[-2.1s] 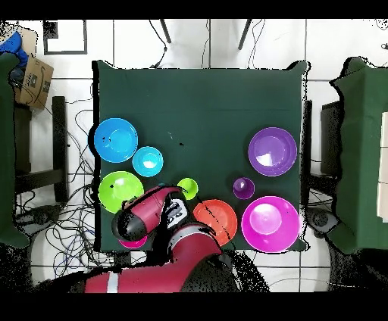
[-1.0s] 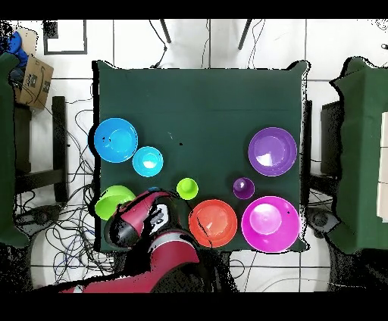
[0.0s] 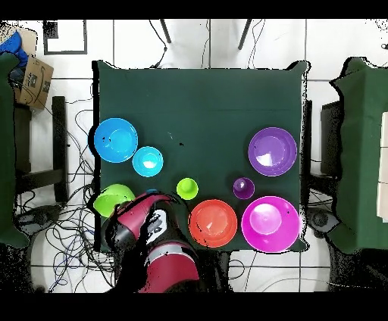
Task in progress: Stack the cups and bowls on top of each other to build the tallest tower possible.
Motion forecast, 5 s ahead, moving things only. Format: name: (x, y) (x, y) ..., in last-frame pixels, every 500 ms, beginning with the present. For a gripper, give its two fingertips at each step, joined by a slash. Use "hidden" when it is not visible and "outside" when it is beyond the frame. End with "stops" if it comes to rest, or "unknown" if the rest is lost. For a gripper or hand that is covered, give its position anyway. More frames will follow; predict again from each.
green bowl: (114, 202) (118, 195) (124, 190) (125, 188) (125, 189) (125, 193) (125, 194) (126, 192) (129, 190) (136, 189) (139, 179)
gripper: (136, 200)/(137, 200) (138, 197)/(138, 197) (146, 193)/(146, 193) (148, 192)/(148, 192) (145, 193)/(145, 193) (146, 199)/(146, 199) (145, 201)/(145, 201) (146, 199)/(146, 199) (149, 198)/(149, 198) (156, 199)/(156, 199) (160, 191)/(160, 191)

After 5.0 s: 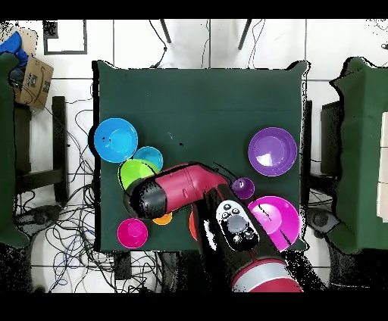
green bowl: (139, 178) (138, 173) (136, 170) (142, 162) (146, 154) (150, 149) (155, 147) (165, 149) (172, 149) (175, 147) (178, 144)
gripper: (160, 189)/(160, 189) (159, 183)/(159, 183) (159, 179)/(159, 179) (163, 170)/(163, 170) (168, 162)/(168, 162) (172, 153)/(172, 153) (178, 152)/(178, 152) (187, 154)/(187, 154) (194, 153)/(194, 153) (197, 151)/(197, 151) (199, 148)/(199, 148)

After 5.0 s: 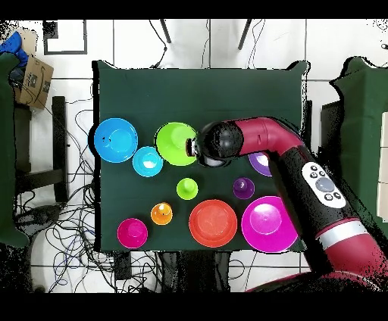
green bowl: (178, 144) (182, 143) (181, 144) (181, 141) (184, 134) (188, 132) (191, 130) (191, 128) (192, 125) (192, 116) (192, 114)
gripper: (199, 148)/(199, 148) (204, 145)/(204, 145) (202, 146)/(202, 146) (202, 143)/(202, 143) (204, 135)/(204, 135) (208, 127)/(208, 127) (209, 125)/(209, 125) (211, 123)/(211, 123) (212, 123)/(212, 123) (206, 124)/(217, 120) (210, 122)/(220, 117)

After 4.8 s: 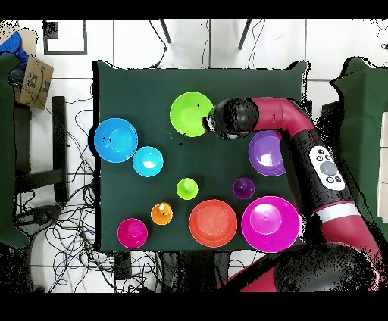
gripper: (208, 123)/(218, 118) (212, 122)/(223, 117) (213, 125)/(224, 120) (209, 140)/(219, 134) (204, 151)/(214, 146) (198, 165)/(207, 159) (199, 169)/(209, 163) (200, 169)/(210, 162) (204, 161)/(214, 155) (212, 150)/(222, 145) (221, 146)/(232, 142)

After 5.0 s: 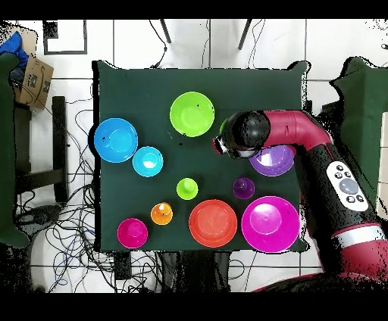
gripper: (221, 146)/(232, 142) (227, 148)/(238, 143) (238, 145)/(250, 141) (241, 145)/(253, 141) (240, 144)/(252, 140) (244, 134)/(255, 130) (245, 130)/(256, 126) (244, 130)/(255, 126) (245, 126)/(257, 122) (249, 123)/(260, 118) (253, 125)/(266, 122)

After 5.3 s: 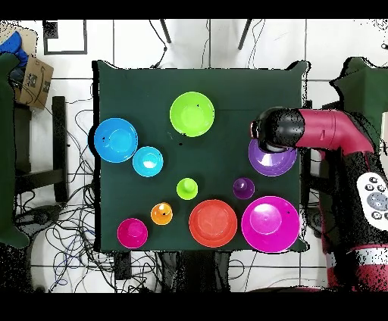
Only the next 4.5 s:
gripper: (261, 129)/(274, 128) (268, 135)/(281, 137) (270, 140)/(283, 142) (269, 142)/(281, 144) (268, 145)/(280, 147) (265, 144)/(277, 147) (259, 140)/(271, 143) (253, 138)/(265, 141) (247, 141)/(258, 144) (240, 147)/(251, 149)

